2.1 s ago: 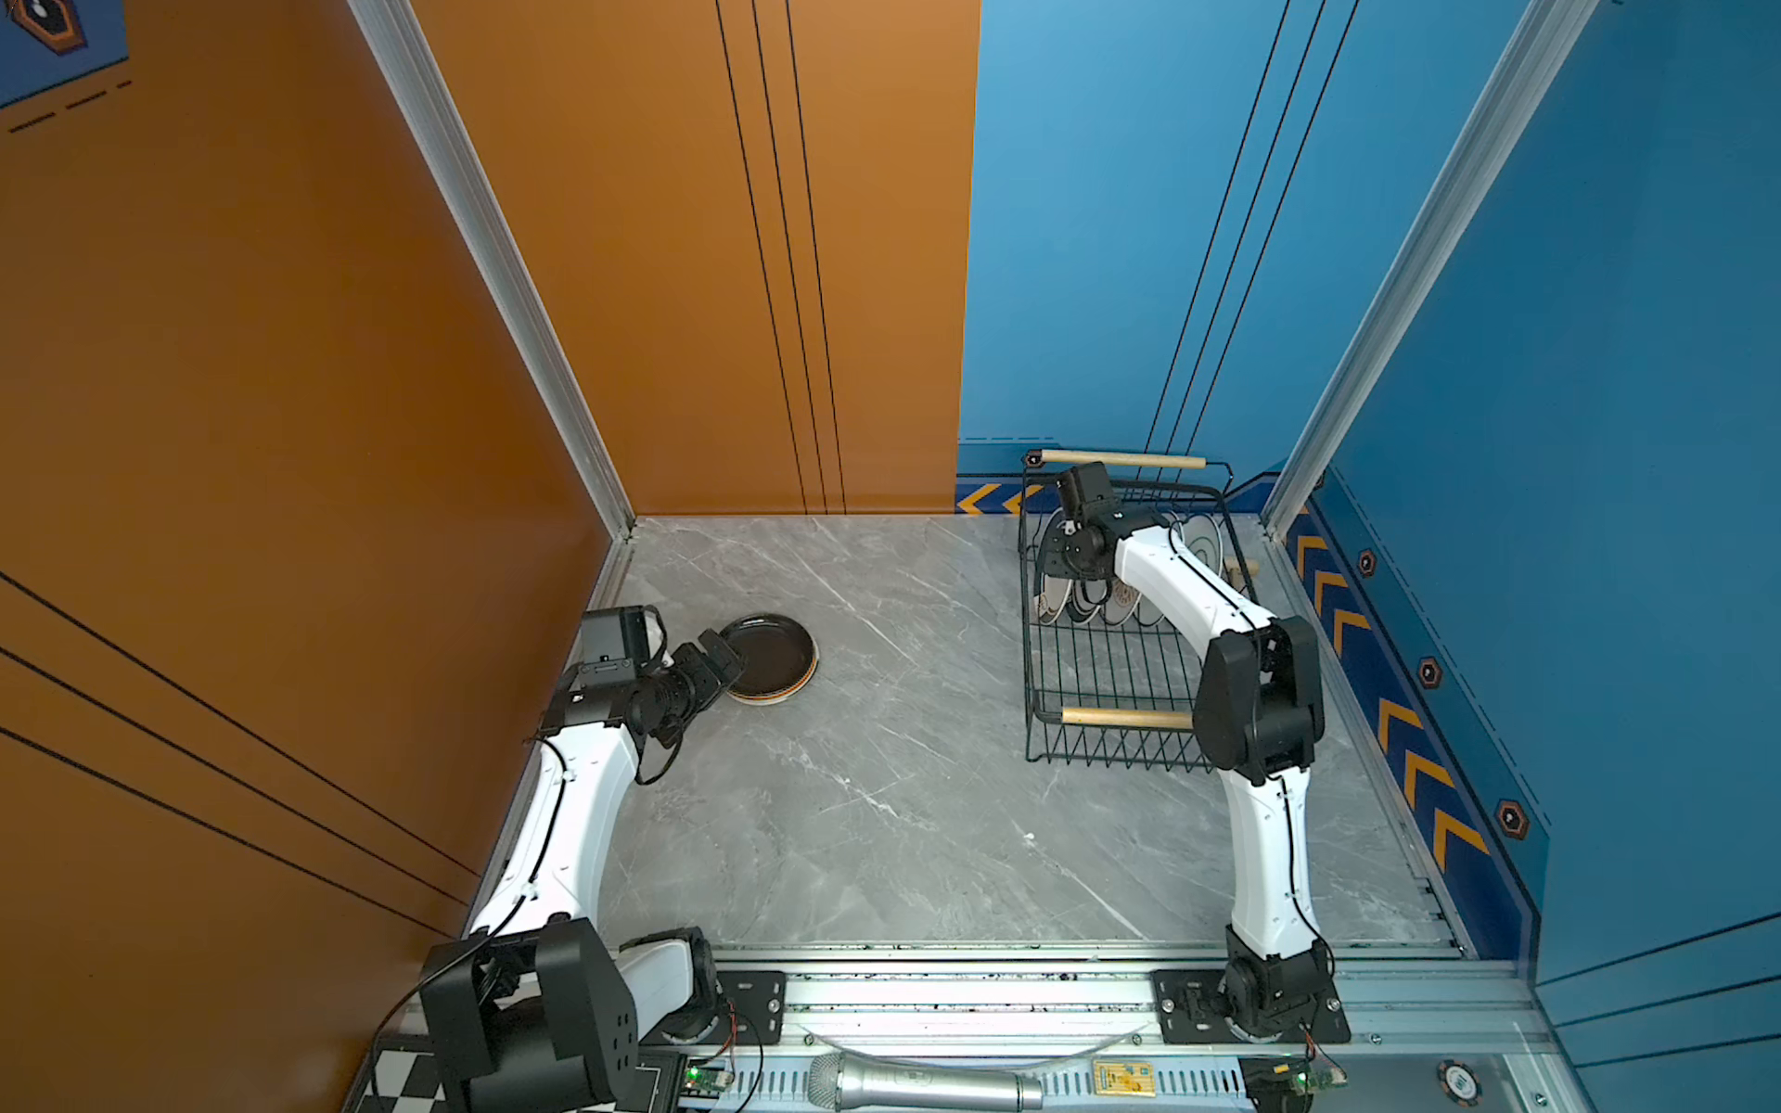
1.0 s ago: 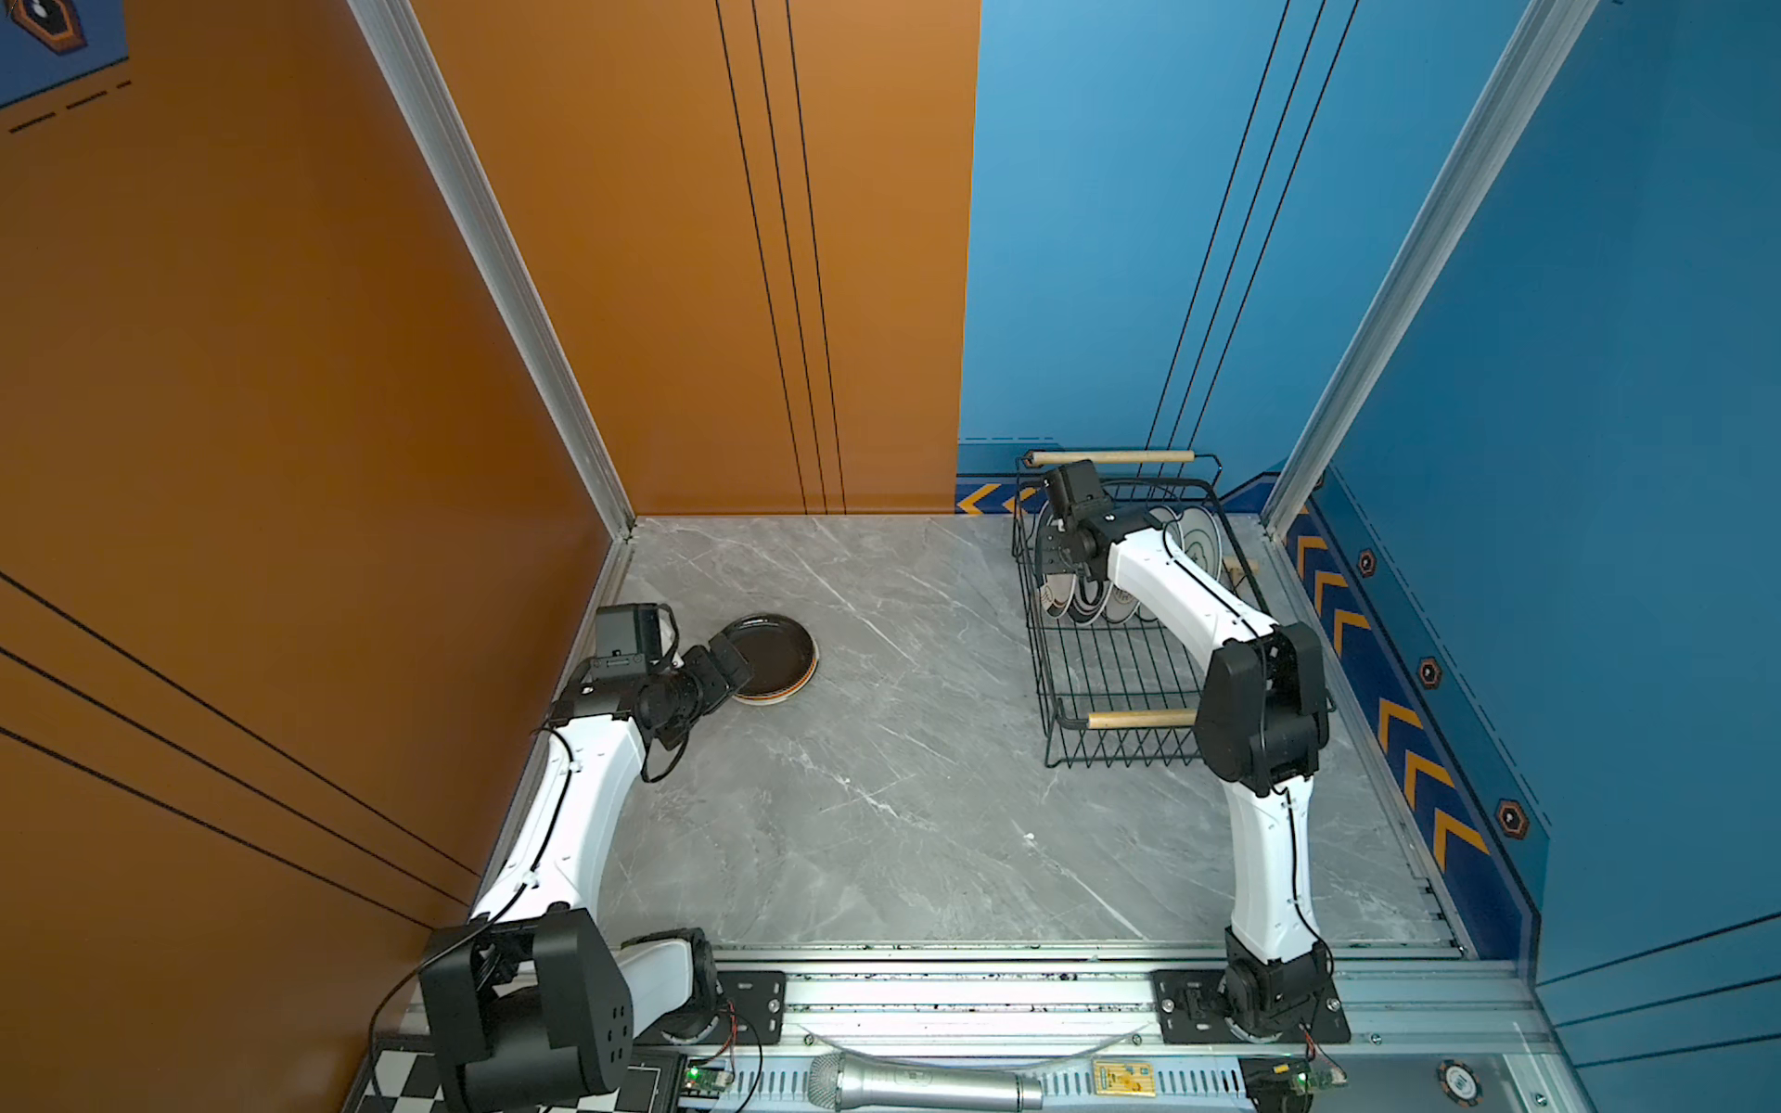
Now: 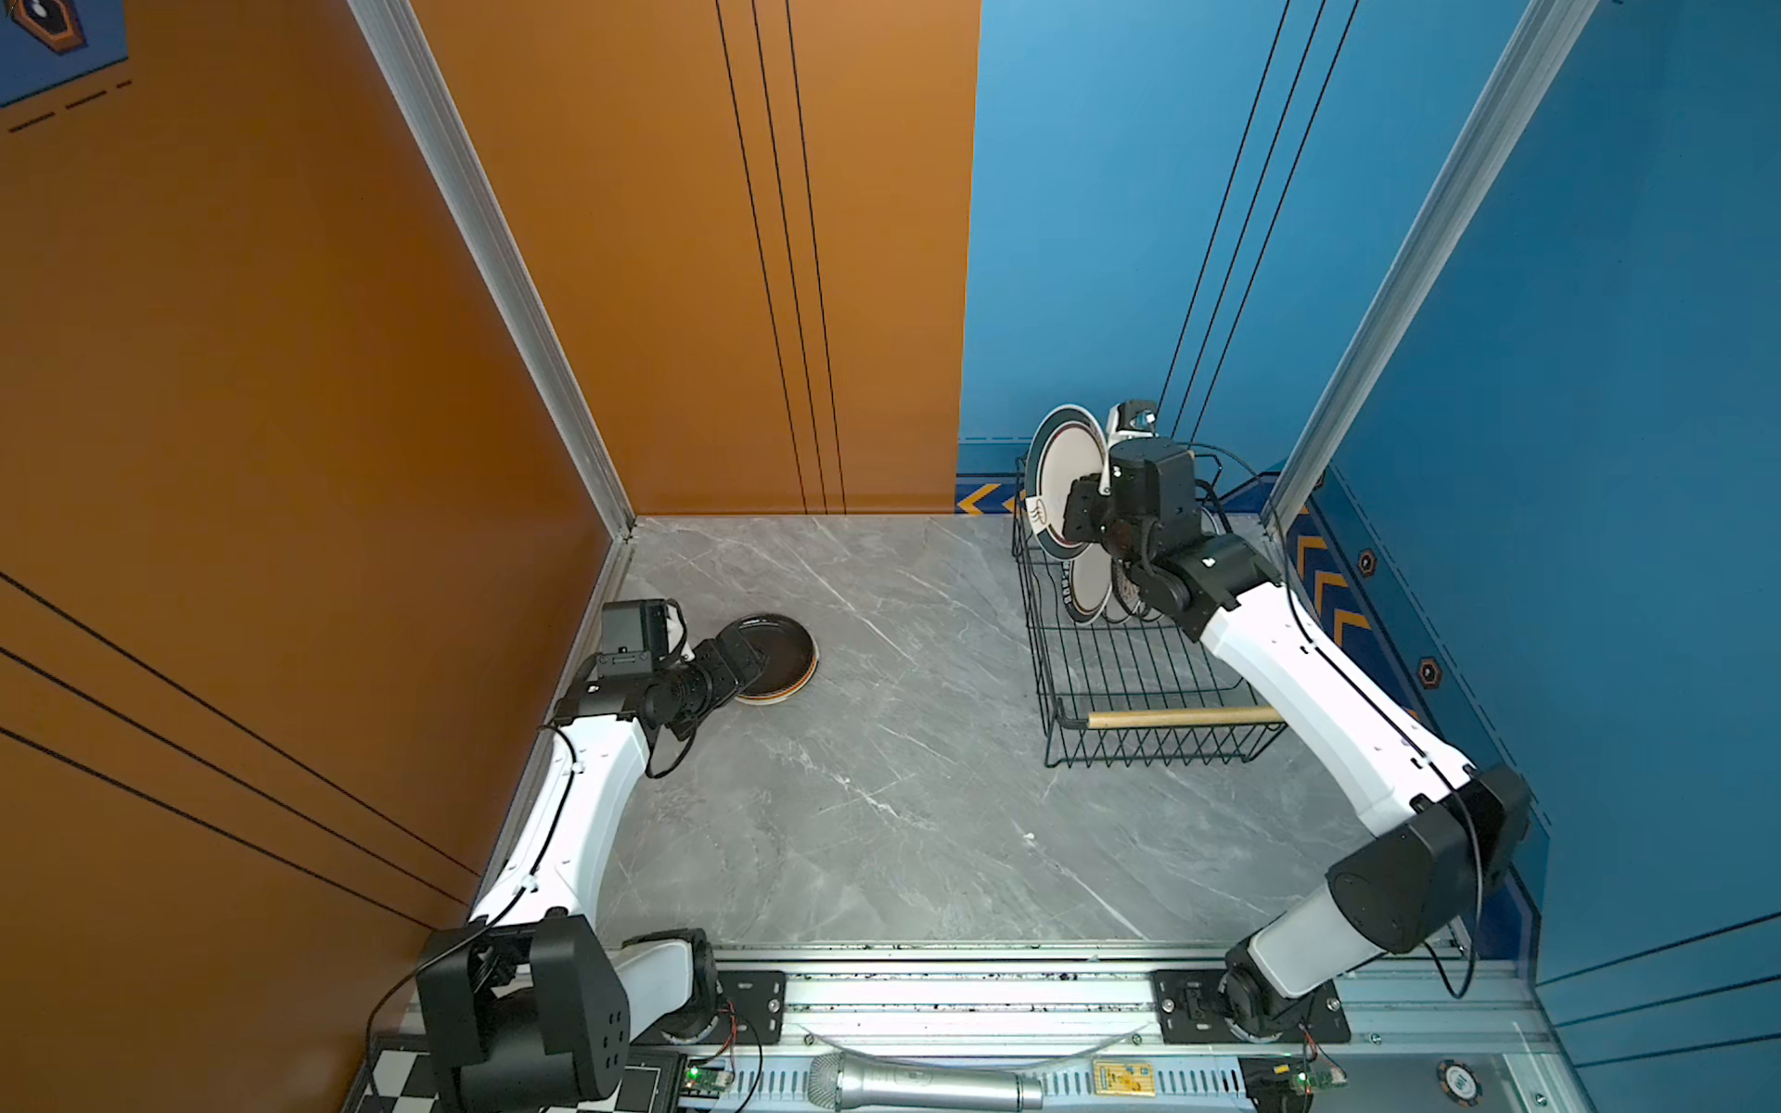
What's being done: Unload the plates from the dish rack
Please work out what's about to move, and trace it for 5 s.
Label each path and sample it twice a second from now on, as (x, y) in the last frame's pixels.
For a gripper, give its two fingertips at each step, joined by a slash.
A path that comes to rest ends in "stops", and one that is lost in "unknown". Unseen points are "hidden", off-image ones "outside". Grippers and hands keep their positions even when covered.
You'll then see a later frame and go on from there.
white plate with green rim: (1066, 479) (992, 525) (918, 572) (896, 584) (891, 590) (868, 604) (861, 614) (862, 629) (860, 671) (890, 710) (902, 726)
robot's left gripper: (716, 699)/(766, 655) (750, 667)/(792, 629) (808, 633)/(833, 605) (815, 636)/(833, 610) (805, 637)/(821, 613) (830, 630)/(841, 616) (839, 624)/(842, 618) (841, 636)/(844, 632) (837, 677)/(840, 673) (870, 714)/(875, 711) (880, 727)/(886, 724)
robot's right gripper: (1087, 483)/(1094, 483) (995, 564)/(998, 568) (926, 585)/(929, 589) (918, 588)/(920, 592) (912, 593)/(914, 596) (885, 613)/(888, 617) (875, 612)/(877, 616) (870, 623)/(896, 646) (987, 567)/(1053, 577) (1155, 584)/(1231, 605) (1171, 593)/(1246, 616)

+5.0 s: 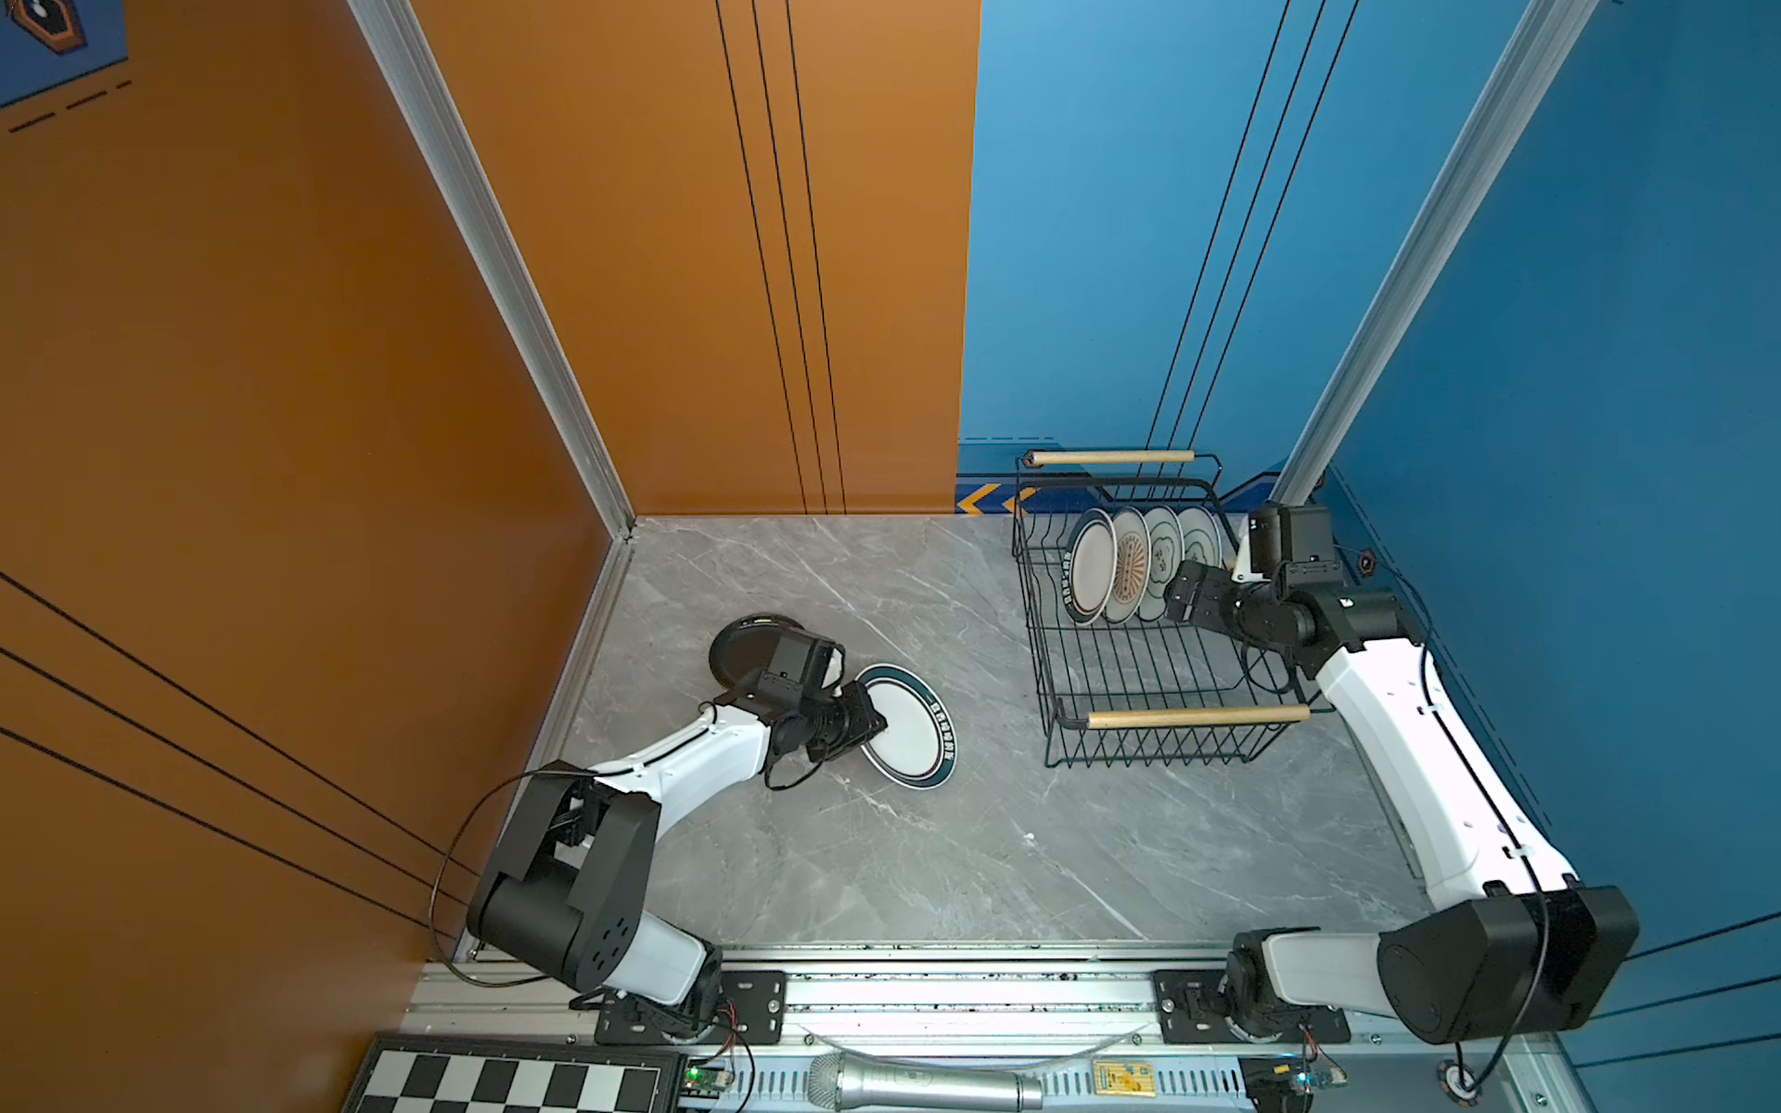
white plate with green rim: (1088, 568) (1088, 568) (1088, 568) (1088, 568) (1088, 568) (1088, 568) (1086, 565) (1082, 566) (1081, 560) (1087, 519) (1094, 486)
robot's left gripper: (880, 727)/(886, 724) (874, 737)/(892, 726) (861, 750)/(891, 734) (839, 765)/(877, 747) (816, 759)/(857, 741) (785, 750)/(826, 728) (767, 748)/(808, 723) stops
robot's right gripper: (1171, 593)/(1246, 616) (1154, 602)/(1226, 621) (1129, 576)/(1194, 591) (1106, 562)/(1159, 572) (1092, 556)/(1136, 563) (1084, 564)/(1122, 569) (1086, 569)/(1106, 572) (1100, 571)/(1106, 572) (1103, 571)/(1107, 571) (1112, 537)/(1117, 537) (1124, 500)/(1129, 500)

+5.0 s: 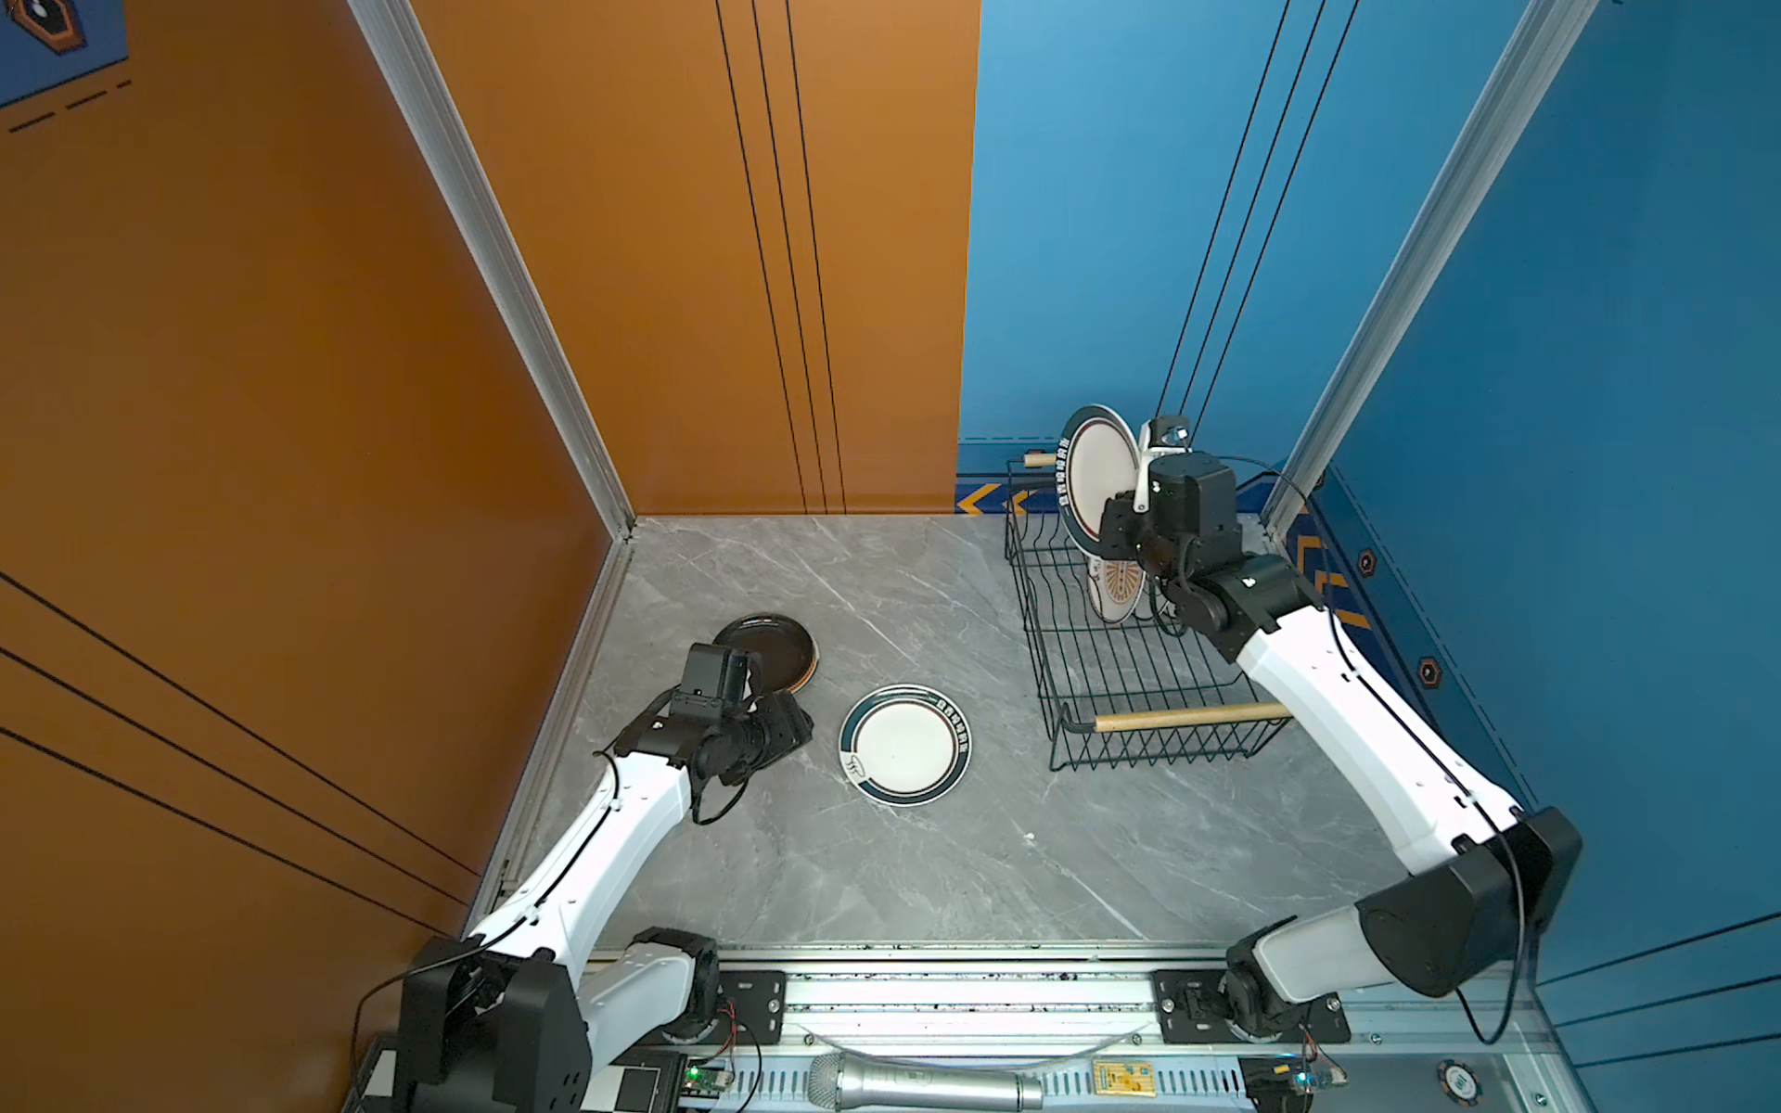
white plate with green rim: (1099, 481) (1013, 548) (954, 562) (929, 577) (911, 586) (898, 594) (875, 665) (882, 723) (887, 737) stops
robot's left gripper: (769, 749)/(811, 723) (801, 713)/(840, 690) (850, 650)/(877, 629) (873, 622)/(890, 603) (883, 605)/(886, 601) (873, 608)/(875, 605) (843, 676)/(846, 672) (852, 731)/(857, 728) (857, 745)/(862, 742) (853, 751)/(866, 743) (850, 759)/(872, 748)
robot's right gripper: (1123, 499)/(1128, 500) (1034, 567)/(1036, 568) (977, 582)/(979, 584) (946, 594)/(948, 597) (931, 606)/(934, 610) (912, 595)/(937, 621) (989, 590)/(1057, 600) (1078, 595)/(1154, 604) (1086, 604)/(1163, 613) stops

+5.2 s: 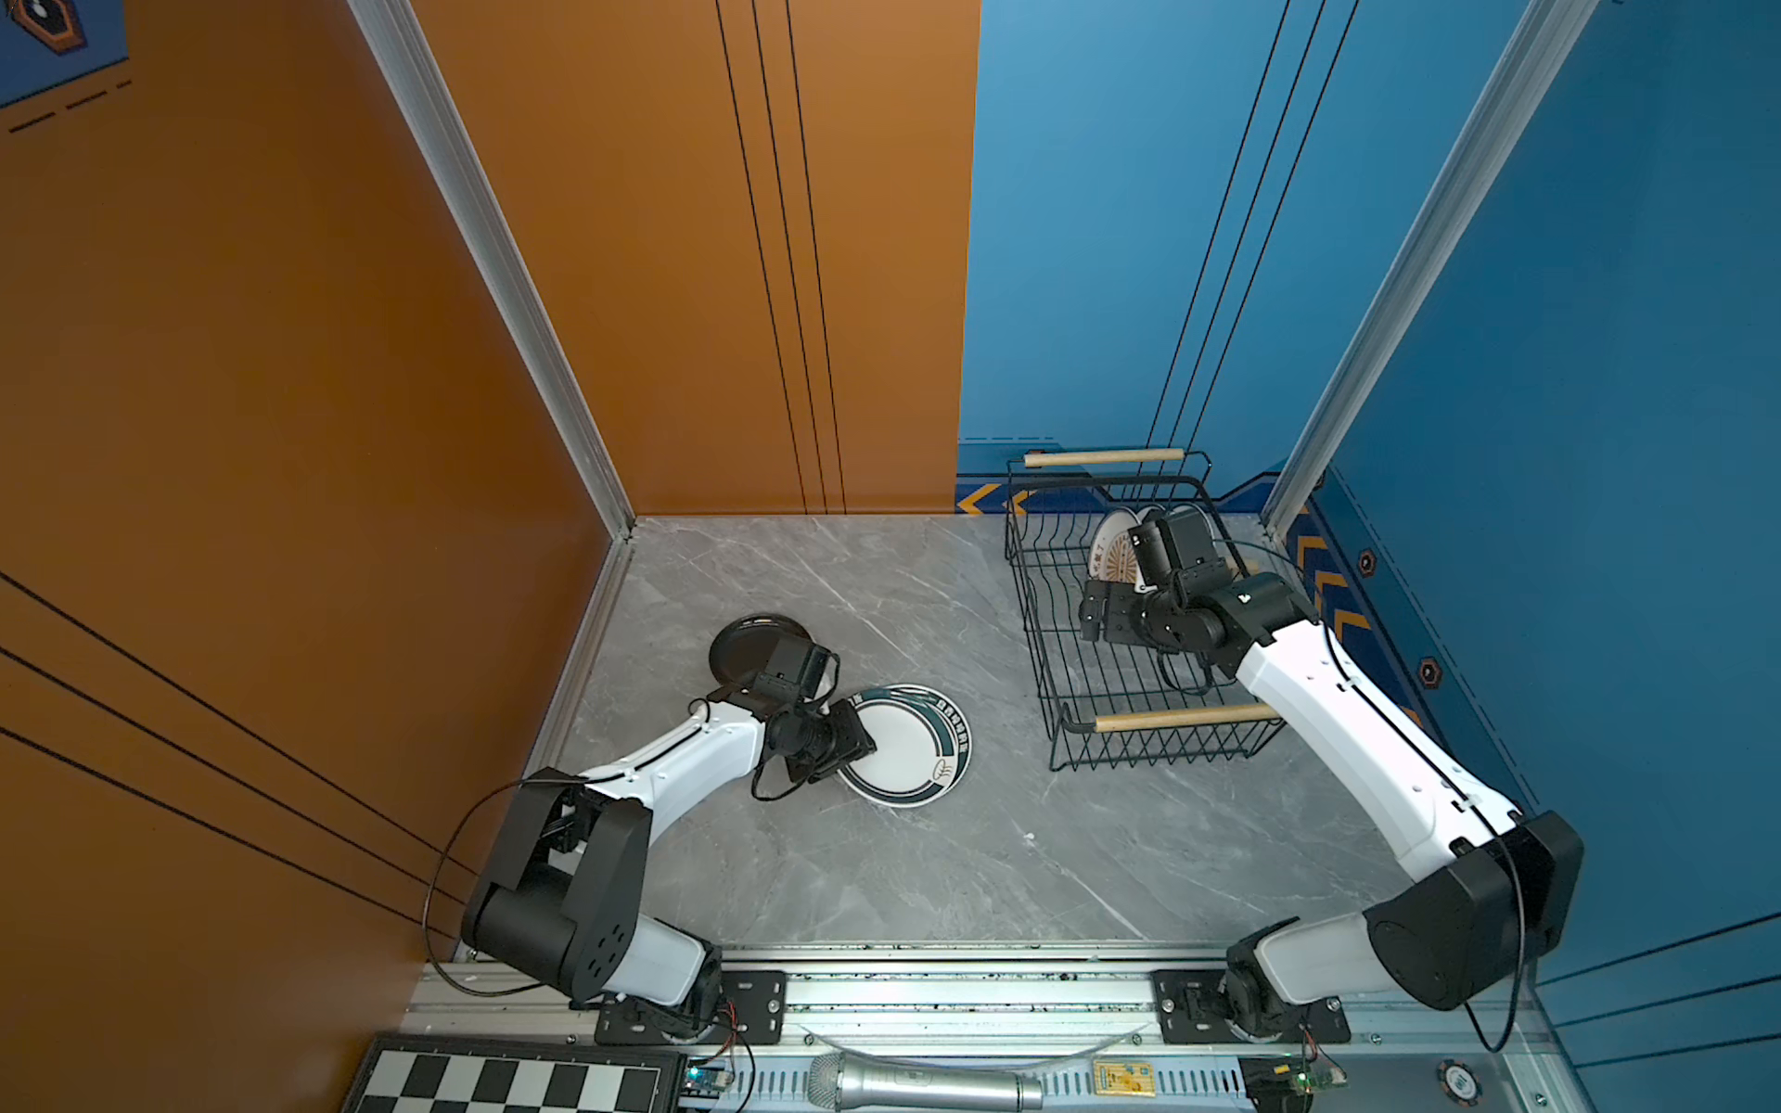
white plate with orange sunburst: (1116, 565) (1116, 565) (1116, 565) (1116, 565) (1116, 565) (1116, 565) (1116, 565) (1115, 565) (1114, 565) (1112, 540) (1102, 507)
robot's left gripper: (850, 762)/(875, 748) (838, 769)/(880, 752) (833, 766)/(877, 750) (844, 761)/(890, 750) (830, 755)/(878, 745) (790, 745)/(839, 729) (761, 734)/(814, 712) (745, 732)/(800, 704) stops
robot's right gripper: (1086, 612)/(1161, 621) (1085, 617)/(1160, 625) (1085, 617)/(1160, 626) (1088, 619)/(1163, 626) (1095, 605)/(1167, 612) (1096, 564)/(1153, 573) (1097, 562)/(1144, 568) (1107, 551)/(1130, 554) (1121, 556)/(1131, 556) (1132, 538)/(1138, 538) (1132, 495)/(1139, 495)

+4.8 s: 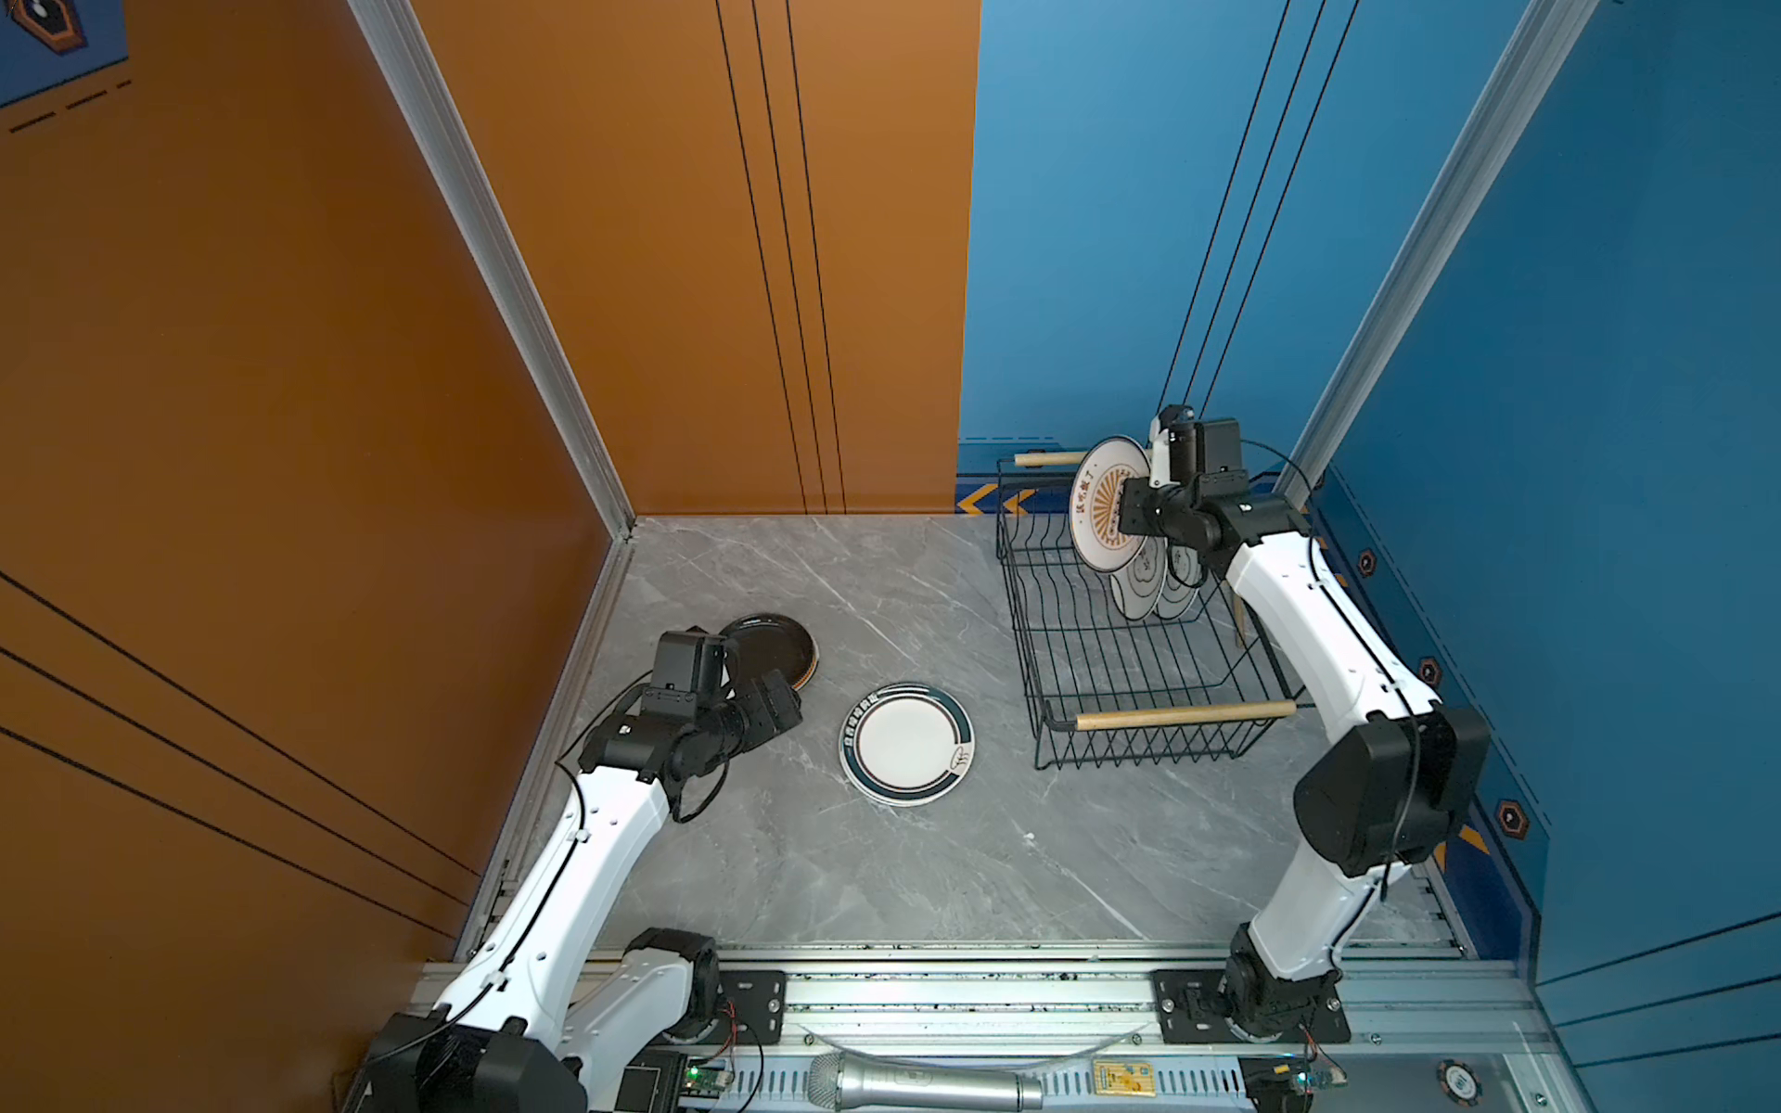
white plate with orange sunburst: (1110, 504) (1085, 516) (1003, 580) (932, 601) (913, 612) (904, 618) (854, 673) (857, 726) (865, 737) (880, 738) (888, 746)
robot's left gripper: (734, 734)/(796, 699) (764, 726)/(829, 699) (833, 664)/(888, 645) (874, 638)/(916, 615) (884, 619)/(894, 611) (875, 615)/(878, 612) (827, 671)/(832, 667) (827, 719)/(832, 716) (838, 731)/(843, 728) (850, 733)/(859, 729) (847, 749)/(867, 739)
robot's right gripper: (1132, 500)/(1138, 501) (1110, 522)/(1116, 523) (1026, 582)/(1030, 585) (958, 604)/(960, 607) (934, 615)/(938, 618) (913, 607)/(933, 627) (967, 574)/(1032, 581) (1054, 604)/(1131, 604) (1062, 610)/(1139, 610) (1073, 613)/(1150, 614) (1084, 616)/(1162, 620)

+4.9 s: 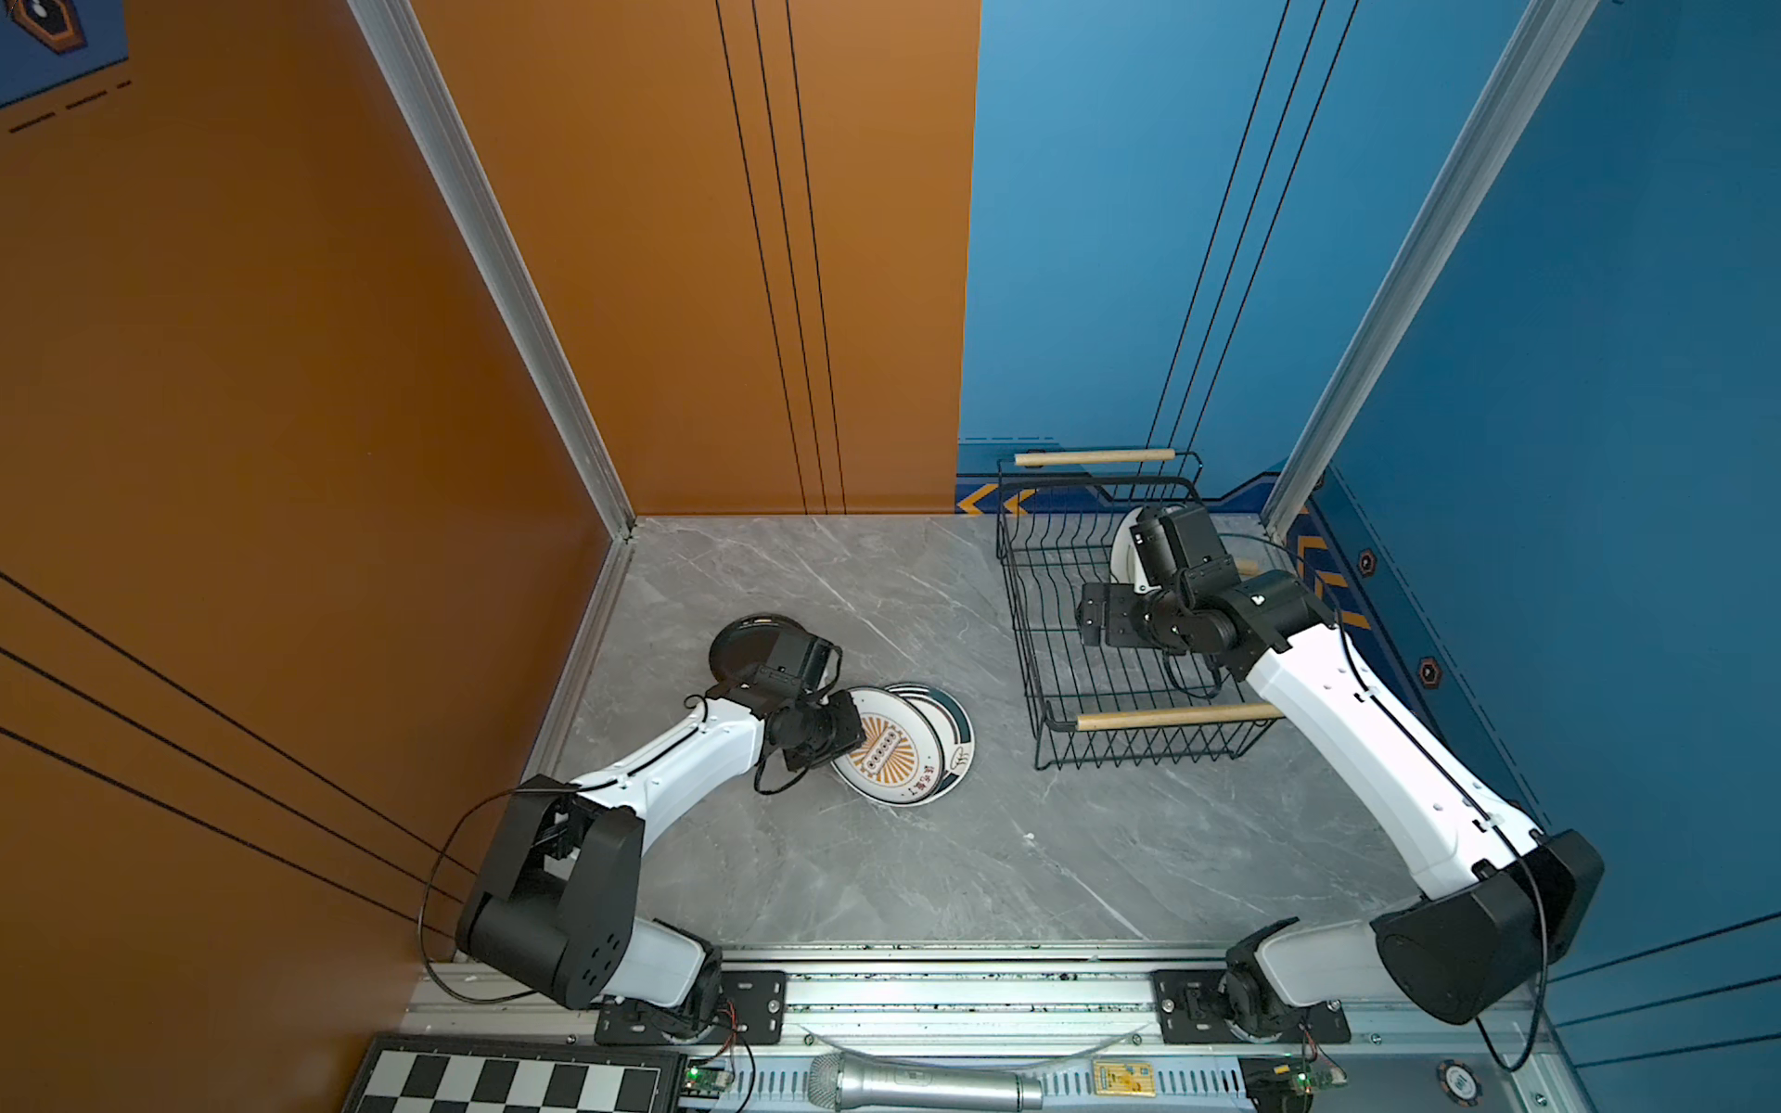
robot's left gripper: (849, 745)/(865, 737) (841, 758)/(870, 744) (834, 769)/(893, 745) (842, 761)/(903, 739) (845, 758)/(908, 737) (813, 746)/(878, 725) (778, 721)/(846, 700) (750, 712)/(815, 682) (732, 713)/(796, 677) stops
robot's right gripper: (1083, 615)/(1161, 618) (1082, 621)/(1159, 624) (1084, 624)/(1160, 627) (1083, 625)/(1159, 628) (1086, 630)/(1162, 633) (1120, 601)/(1193, 612) (1117, 561)/(1184, 572) (1117, 556)/(1170, 563) (1129, 556)/(1150, 559) (1143, 553)/(1148, 554) (1136, 547)/(1142, 546)

